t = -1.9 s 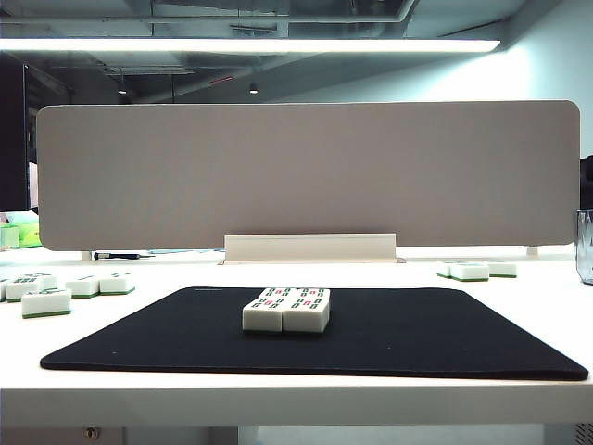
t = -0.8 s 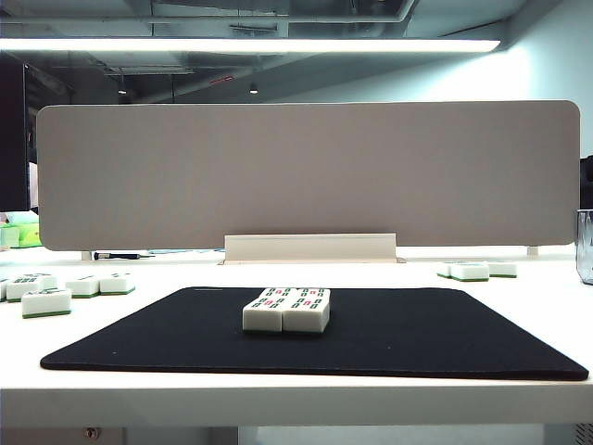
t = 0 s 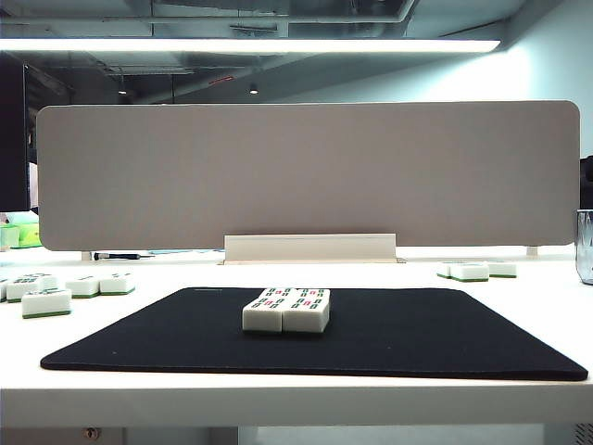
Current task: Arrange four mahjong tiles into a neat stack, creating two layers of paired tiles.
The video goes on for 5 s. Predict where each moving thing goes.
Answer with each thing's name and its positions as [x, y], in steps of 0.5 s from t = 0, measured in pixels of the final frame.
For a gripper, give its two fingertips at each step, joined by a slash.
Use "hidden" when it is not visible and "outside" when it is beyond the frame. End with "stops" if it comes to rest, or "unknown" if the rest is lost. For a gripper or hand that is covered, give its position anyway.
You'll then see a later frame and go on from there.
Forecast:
white mahjong tile with green back: [266, 314] [266, 314] [266, 314] [266, 314] [266, 314] [266, 314] [266, 314] [266, 314] [266, 314] [266, 314] [268, 297]
white mahjong tile with green back: [306, 315] [306, 315] [306, 315] [306, 315] [306, 315] [306, 315] [306, 315] [306, 315] [306, 315] [306, 315] [307, 297]
robot's left gripper: outside outside outside outside [68, 24]/[69, 23] [205, 122]/[206, 121] [246, 192]/[247, 192] [244, 254]/[295, 241] [246, 281]/[328, 278] [248, 325]/[330, 322] [262, 324]/[325, 321]

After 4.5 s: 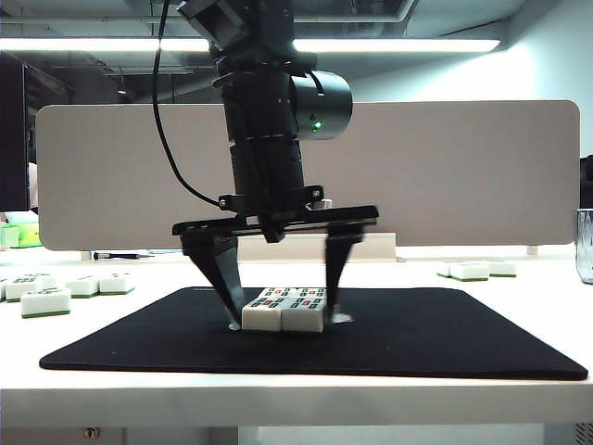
white mahjong tile with green back: [266, 314] [268, 298] [271, 281] [273, 265] [274, 279] stops
white mahjong tile with green back: [306, 315] [307, 297] [308, 279] [309, 262] [309, 276] [312, 280] stops
robot's left gripper: [246, 325]/[333, 322] [261, 324]/[325, 322] [273, 269]/[333, 260] [270, 269]/[324, 261] [268, 289]/[330, 281] [268, 281]/[331, 273] [266, 277]/[331, 269] [264, 149]/[270, 148] outside outside outside

